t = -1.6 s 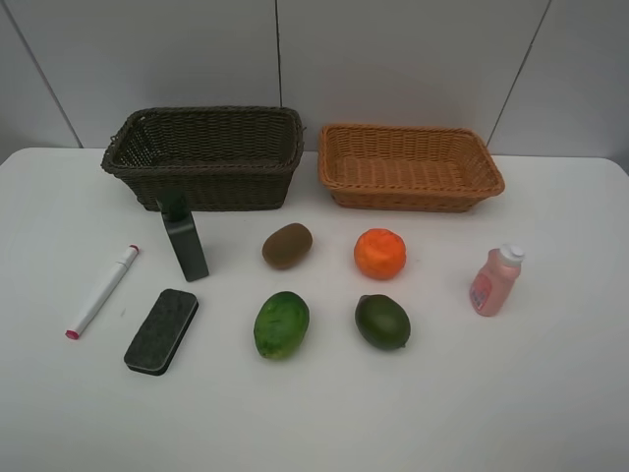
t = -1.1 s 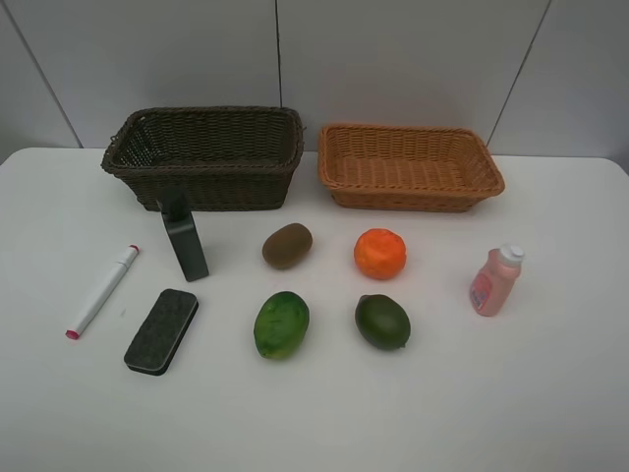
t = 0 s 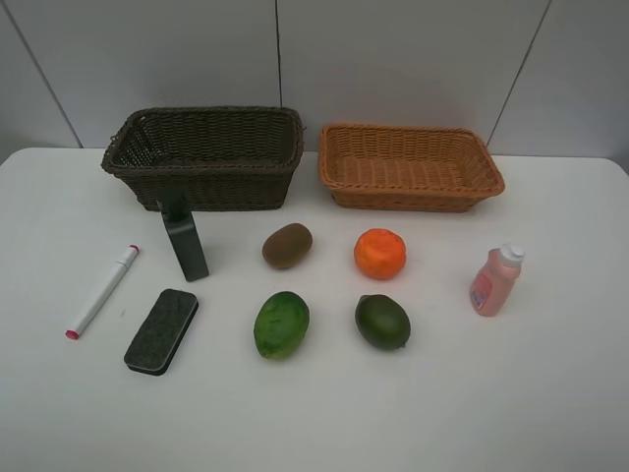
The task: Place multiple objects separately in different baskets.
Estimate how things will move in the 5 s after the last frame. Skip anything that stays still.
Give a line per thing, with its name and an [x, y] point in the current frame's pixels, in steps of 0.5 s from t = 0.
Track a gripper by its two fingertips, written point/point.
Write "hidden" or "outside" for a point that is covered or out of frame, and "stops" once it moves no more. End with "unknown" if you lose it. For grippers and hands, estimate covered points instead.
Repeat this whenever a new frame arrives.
black and blue board eraser: [161, 331] [161, 331] [161, 331] [161, 331] [161, 331] [161, 331] [161, 331] [161, 331] [162, 333] [160, 338] [166, 274]
left gripper: outside outside [6, 301]/[32, 318] [30, 327]/[94, 346] [71, 332]/[139, 356] [97, 326]/[162, 350] [119, 320]/[181, 342] [131, 324]/[191, 348] [141, 331]/[193, 350] [139, 334]/[186, 351] [143, 268]/[191, 282]

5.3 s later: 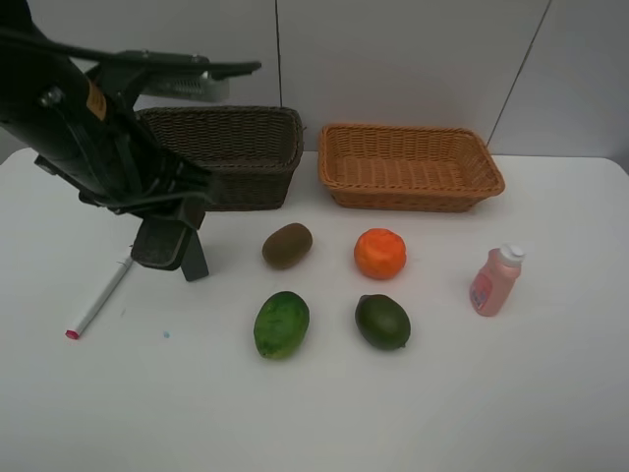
black and blue board eraser: [172, 222] [167, 141] [163, 119] [165, 161] [161, 168] stops
left gripper: [147, 216]/[197, 228] [145, 140]/[189, 145] [141, 116]/[183, 117] [136, 125]/[184, 127] [126, 111]/[178, 111] [80, 175]/[124, 176] [33, 239]/[69, 241] [6, 290]/[45, 293] [35, 299]/[95, 302] [59, 296]/[113, 299] [70, 297]/[111, 299]

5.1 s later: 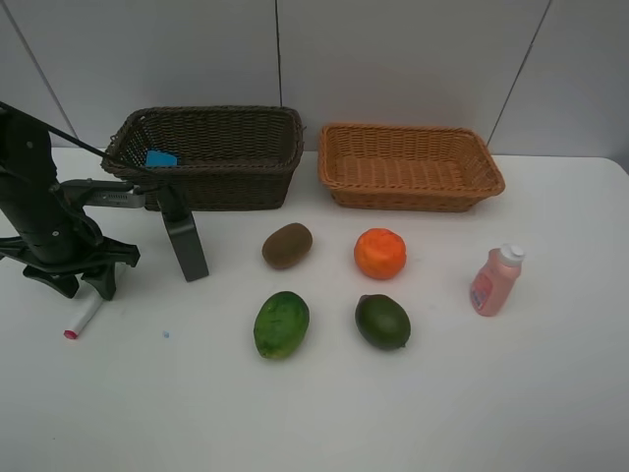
white marker with red ends: [100, 293] [89, 285] [80, 141] [155, 103] [183, 136] [185, 144] stops
left gripper: [72, 297]/[109, 299] [75, 289]/[96, 291] [70, 152]/[88, 151] [147, 107]/[161, 106] [157, 118]/[194, 117] [164, 113]/[210, 115] [175, 103]/[225, 108] [186, 133]/[233, 149] [164, 177]/[194, 198] [160, 197]/[184, 221] [164, 206]/[186, 230]

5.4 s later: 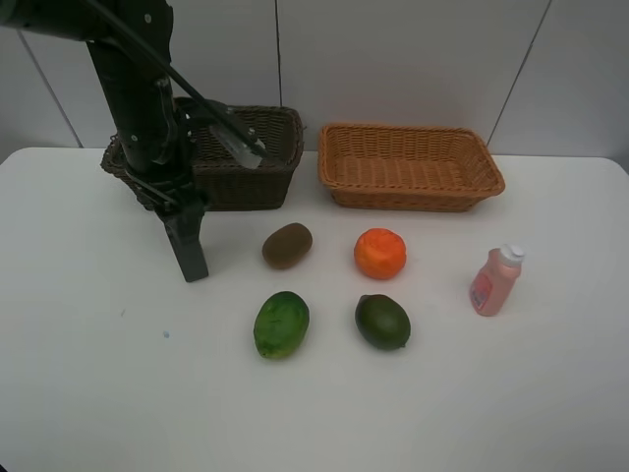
black bottle with green label: [183, 236] [183, 236] [183, 236] [183, 236] [184, 237] [185, 237] [185, 232] [188, 212] [193, 162] [199, 84] [218, 141]
left gripper: [167, 214]/[189, 239] [168, 213]/[190, 237] [170, 213]/[192, 236] [172, 213]/[195, 237] [171, 232]/[195, 251] [173, 243]/[195, 258] [174, 236]/[195, 251] [173, 210]/[197, 225] [169, 153]/[206, 170] [170, 80]/[215, 93] [198, 145]/[238, 152]

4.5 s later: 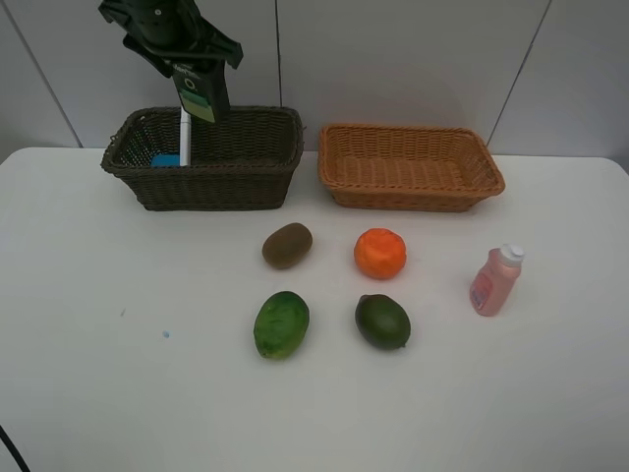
white marker with red ends: [185, 144] [184, 147] [173, 150] stops
black bottle with green label: [199, 82] [219, 141] [206, 143] stops
left gripper: [169, 77]/[214, 90] [199, 146]/[239, 153] [178, 113]/[231, 120] [181, 95]/[239, 98] [191, 106]/[247, 108] [248, 116]/[301, 125] [313, 123]/[367, 139] [271, 137]/[323, 158] [262, 146]/[315, 169] outside outside

